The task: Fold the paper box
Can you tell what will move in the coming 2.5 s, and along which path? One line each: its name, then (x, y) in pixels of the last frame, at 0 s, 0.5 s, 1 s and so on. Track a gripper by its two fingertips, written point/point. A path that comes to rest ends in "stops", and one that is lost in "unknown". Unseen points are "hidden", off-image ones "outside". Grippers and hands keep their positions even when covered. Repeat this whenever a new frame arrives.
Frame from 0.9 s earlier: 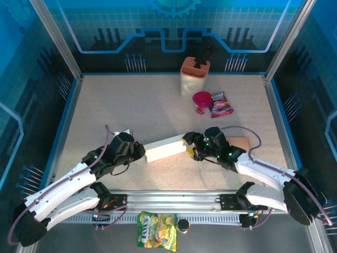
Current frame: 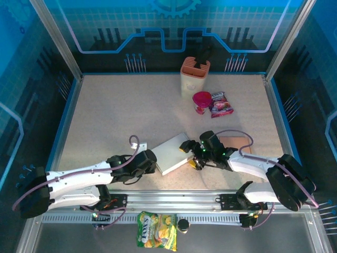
robot's left gripper: (149, 163)/(153, 163) (146, 160)/(155, 158) (125, 150)/(141, 142) (103, 136)/(122, 131) (104, 126)/(122, 124) (105, 117)/(123, 115)
robot's right gripper: (181, 149)/(189, 161) (189, 147)/(201, 157) (216, 133)/(233, 140) (227, 134)/(247, 135) (219, 125)/(238, 124) (218, 118)/(236, 116)

